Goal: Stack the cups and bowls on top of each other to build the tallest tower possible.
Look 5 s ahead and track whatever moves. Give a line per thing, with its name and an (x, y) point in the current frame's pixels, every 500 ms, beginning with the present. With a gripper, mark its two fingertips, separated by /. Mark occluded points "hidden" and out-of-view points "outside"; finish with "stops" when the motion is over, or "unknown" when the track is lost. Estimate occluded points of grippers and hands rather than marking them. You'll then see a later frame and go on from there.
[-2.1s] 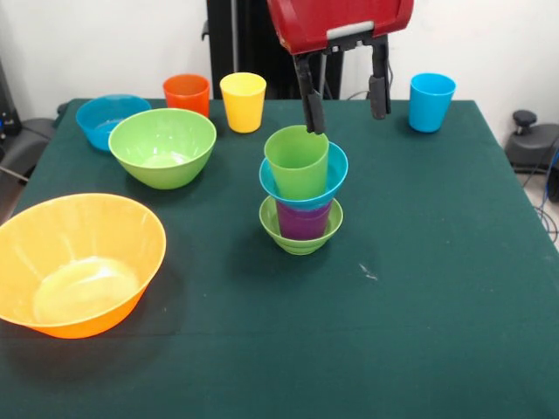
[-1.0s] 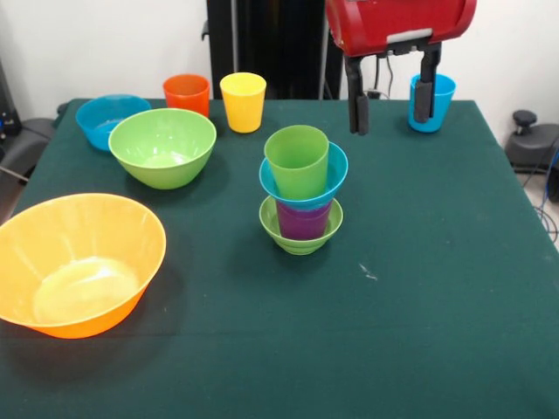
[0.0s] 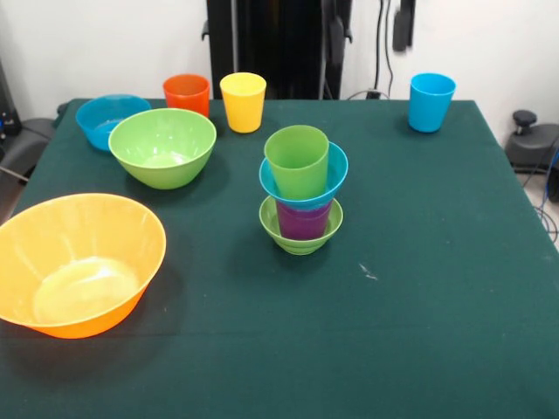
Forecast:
gripper: (394, 44)/(345, 52) outside (115, 0)/(70, 3) (109, 62)/(69, 64) (159, 93)/(121, 97) (178, 113)/(142, 118) (196, 131)/(162, 137) (200, 139)/(167, 146) (193, 144)/(161, 150) (192, 137)/(162, 142) (201, 125)/(172, 131)

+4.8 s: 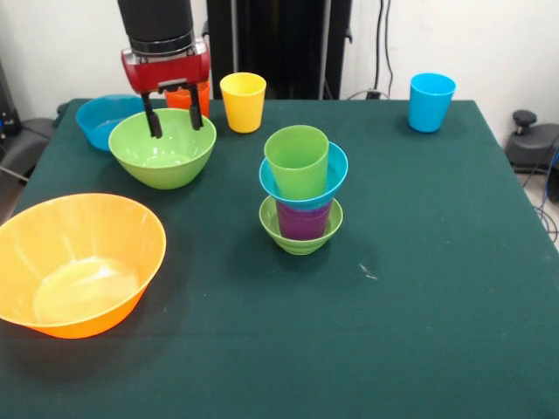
large green bowl: (162, 148) (162, 148) (162, 148) (162, 148) (160, 148) (147, 146) (147, 146) (147, 146) (147, 146) (147, 146) (136, 147)
gripper: (197, 129)/(168, 135) (206, 123)/(178, 130) (228, 137)/(200, 143) (252, 145)/(226, 152) (247, 144)/(221, 151) (216, 139)/(189, 144) (207, 136)/(179, 140) (209, 135)/(182, 139) (213, 137)/(187, 142) (213, 151)/(188, 157) (192, 157)/(186, 158)

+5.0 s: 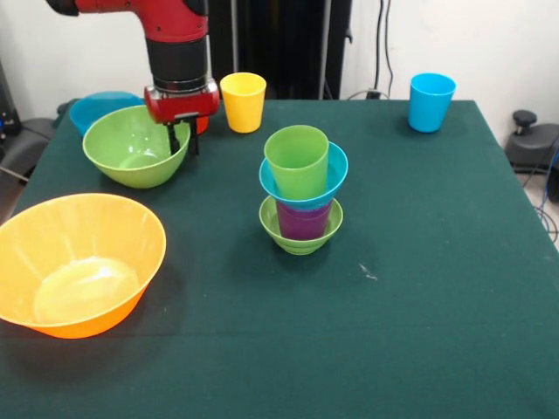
large green bowl: (136, 147) (133, 147) (107, 137) (73, 93) (90, 44) (126, 12) (187, 3) (253, 9) (257, 29) (254, 49) (265, 47)
gripper: (192, 157)/(186, 158) (189, 157)/(184, 158) (161, 137)/(161, 137) (133, 100)/(133, 100) (147, 51)/(147, 51) (183, 3)/(183, 3) outside outside (325, 28)/(325, 28) (313, 60)/(313, 60) (328, 59)/(328, 59)

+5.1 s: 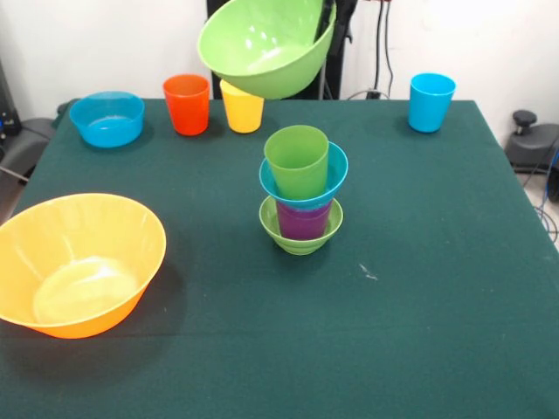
large green bowl: (267, 46) (248, 21) (259, 30) (282, 55) (298, 80) (276, 95) (263, 92) (261, 90) (265, 95) (265, 101) (268, 110)
gripper: (329, 52)/(329, 52) (316, 24)/(316, 24) (329, 33)/(329, 33) (356, 65)/(356, 65) (365, 98)/(365, 98) (340, 113)/(340, 113) (329, 111)/(329, 111) (328, 109)/(328, 109) (331, 113)/(331, 113) (330, 121)/(330, 121) (332, 129)/(332, 129)

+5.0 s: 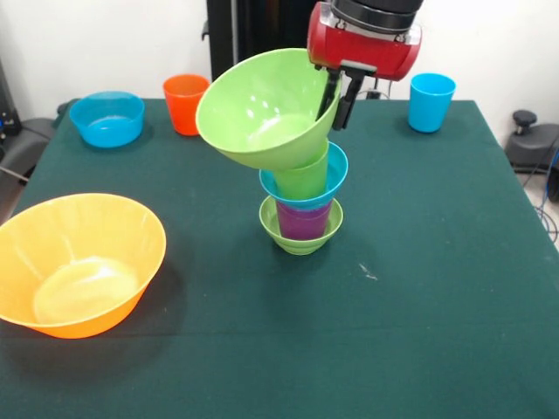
large green bowl: (268, 110) (266, 106) (261, 102) (260, 102) (266, 103) (274, 111) (277, 123) (271, 127) (263, 113) (270, 85) (280, 81)
gripper: (332, 129)/(332, 129) (331, 127)/(331, 127) (324, 122)/(324, 122) (322, 124)/(322, 124) (329, 122)/(329, 122) (337, 131)/(337, 131) (339, 143)/(339, 143) (330, 147)/(330, 147) (323, 133)/(323, 133) (334, 104)/(334, 104) (343, 101)/(343, 101)

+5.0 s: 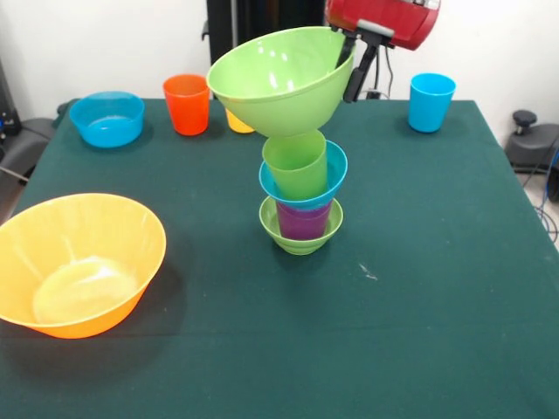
large green bowl: (280, 81) (282, 81) (279, 89) (276, 100) (277, 100) (277, 100) (277, 100) (275, 105) (272, 113) (274, 116) (283, 114)
green cup: (296, 163) (296, 163) (296, 163) (296, 163) (296, 163) (296, 163) (296, 163) (297, 163) (298, 163) (300, 162) (308, 161)
gripper: (343, 101)/(343, 101) (343, 101)/(343, 101) (337, 109)/(337, 109) (332, 120)/(332, 120) (333, 120)/(333, 120) (334, 120)/(334, 120) (334, 120)/(334, 120) (333, 129)/(333, 129) (329, 138)/(329, 138) (331, 139)/(331, 139) (344, 133)/(344, 133)

